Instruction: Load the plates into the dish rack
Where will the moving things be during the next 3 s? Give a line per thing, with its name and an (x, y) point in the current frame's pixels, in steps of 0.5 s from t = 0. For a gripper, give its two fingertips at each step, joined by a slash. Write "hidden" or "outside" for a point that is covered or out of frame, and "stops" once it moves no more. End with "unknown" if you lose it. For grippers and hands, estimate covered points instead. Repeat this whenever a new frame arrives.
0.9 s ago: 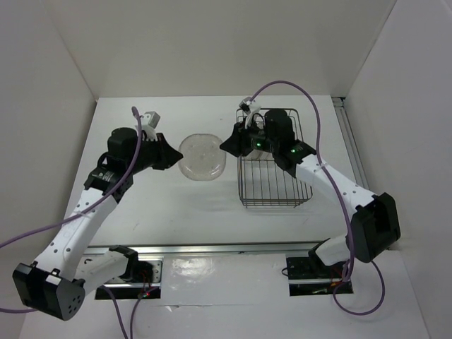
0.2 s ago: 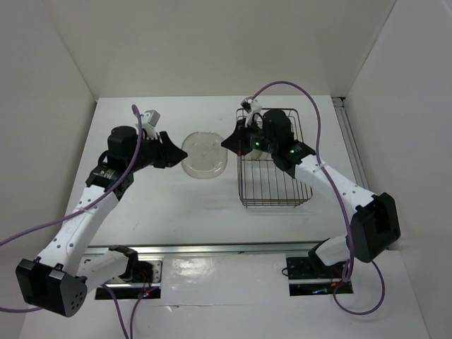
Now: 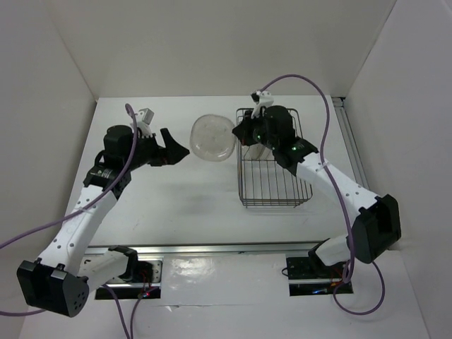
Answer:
clear glass plate: (213, 138) hidden hidden hidden hidden (282, 143) (282, 143)
robot's left gripper: (170, 151)/(188, 150) (158, 153)/(177, 149) (157, 155)/(176, 149) (157, 155)/(176, 150) (157, 155)/(176, 150) (157, 155)/(176, 150) (148, 150)/(169, 144)
robot's right gripper: (235, 129)/(235, 129) (310, 107)/(310, 107) (323, 120)/(323, 120) (309, 126)/(309, 126) (302, 130)/(302, 130) (289, 131)/(305, 132) (282, 111)/(310, 116)

